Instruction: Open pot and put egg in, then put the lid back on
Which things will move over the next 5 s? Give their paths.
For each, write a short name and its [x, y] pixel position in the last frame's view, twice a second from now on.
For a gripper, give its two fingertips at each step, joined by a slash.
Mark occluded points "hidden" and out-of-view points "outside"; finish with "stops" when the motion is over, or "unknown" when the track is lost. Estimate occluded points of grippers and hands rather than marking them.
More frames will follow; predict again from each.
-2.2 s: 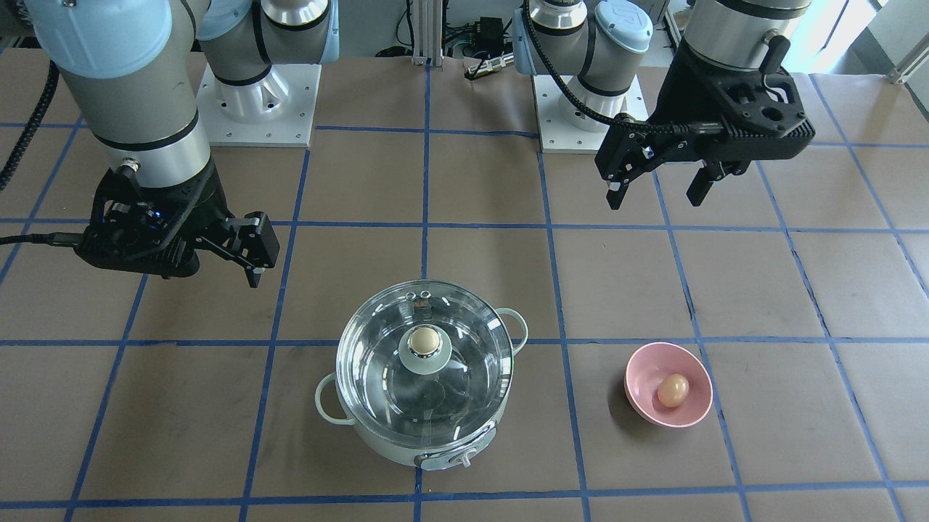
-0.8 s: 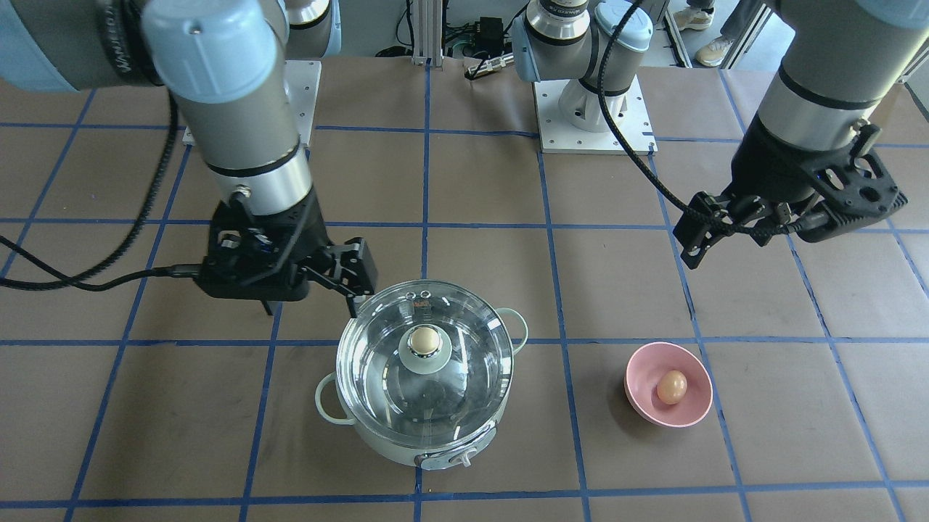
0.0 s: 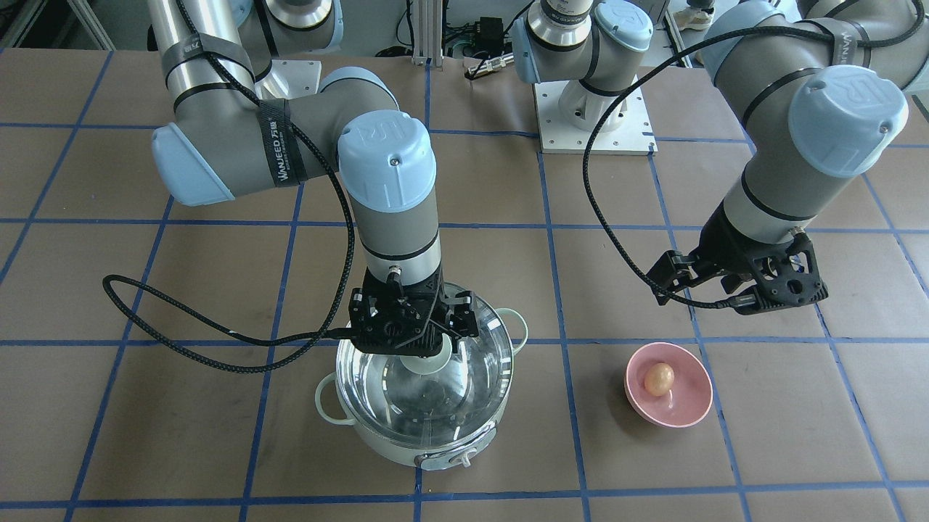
glass pot lid: [424, 361] [424, 361] [398, 359] [288, 348] [213, 343] [182, 345] [162, 350] [140, 354] [122, 357] stops
robot's left gripper: [722, 291]/[660, 299] [702, 317]/[640, 310] [721, 349]/[661, 335] [727, 377]/[670, 363] [710, 384]/[655, 369] [708, 382]/[655, 371] [705, 387]/[652, 376] [696, 389]/[648, 378] [692, 393]/[646, 382] stops
robot's right gripper: [453, 353]/[388, 349] [445, 357]/[400, 354] [435, 346]/[399, 347] [341, 327]/[299, 331] [226, 326]/[183, 332] [202, 329]/[159, 336] [178, 335]/[134, 342] [148, 338]/[102, 346] stops

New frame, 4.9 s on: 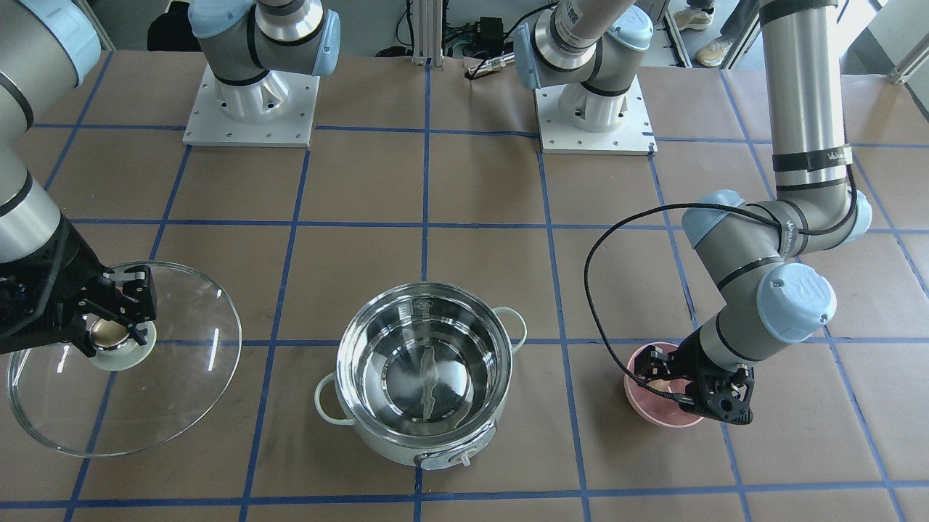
brown egg: [660, 384] [660, 384] [663, 385] [670, 385] [678, 386] [639, 358] [581, 342] [502, 345] [435, 352] [431, 375] [432, 380]
robot's left gripper: [686, 392]/[642, 381] [682, 391]/[641, 382] [679, 391]/[641, 382] [675, 390]/[649, 384] [685, 390]/[658, 386] [679, 367]/[650, 364] [582, 339]/[550, 338] [483, 341]/[451, 340] [452, 357]/[421, 356] [450, 378]/[420, 377] [448, 386]/[419, 385]

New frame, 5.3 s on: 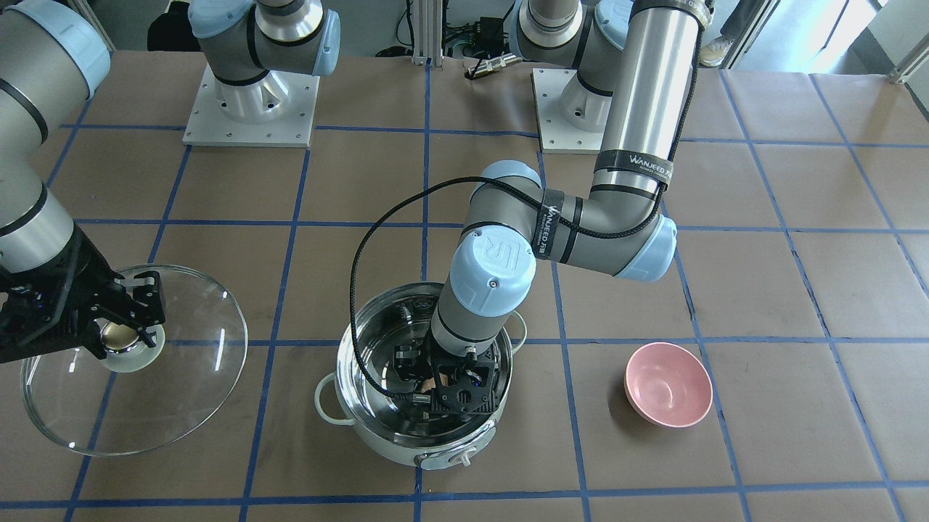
glass pot lid: [135, 360] [134, 361] [133, 362] [133, 363] [135, 363] [145, 361] [155, 358] [225, 350] [300, 340] [344, 343] [385, 347]
brown egg: [433, 383] [431, 386] [441, 390] [451, 395] [460, 398] [466, 395] [471, 392] stops
robot's left gripper: [448, 387]/[419, 386] [447, 387]/[418, 387] [450, 387]/[414, 386] [455, 384]/[406, 384] [458, 381]/[402, 380] [468, 366]/[403, 363] [498, 347]/[431, 345] [601, 290]/[529, 286] [679, 214]/[603, 208] [682, 191]/[607, 185] [680, 192]/[605, 186]
robot's right gripper: [151, 343]/[106, 353] [150, 344]/[105, 354] [151, 345]/[106, 355] [151, 346]/[106, 355] [150, 347]/[105, 356] [153, 344]/[108, 353] [172, 341]/[127, 350] [220, 335]/[176, 342] [324, 322]/[283, 328] [402, 333]/[363, 338] [433, 340]/[396, 345]

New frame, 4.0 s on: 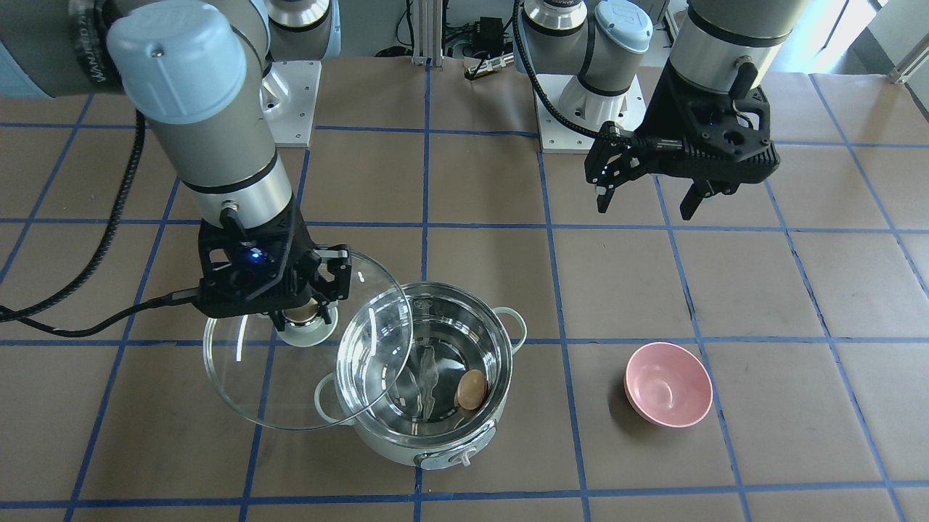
glass pot lid: [308, 339] [348, 343] [389, 348] [421, 351] stops
robot's left gripper: [681, 208]/[605, 203] [682, 192]/[607, 186] [680, 192]/[605, 186] stops
robot's right gripper: [333, 322]/[292, 327] [406, 335]/[368, 340] [434, 340]/[398, 345] [440, 340]/[404, 345] [440, 342]/[405, 348] [440, 343]/[405, 349] [440, 347]/[405, 352] [440, 347]/[405, 353] [444, 343]/[400, 350] [449, 327]/[382, 337] [397, 320]/[325, 328]

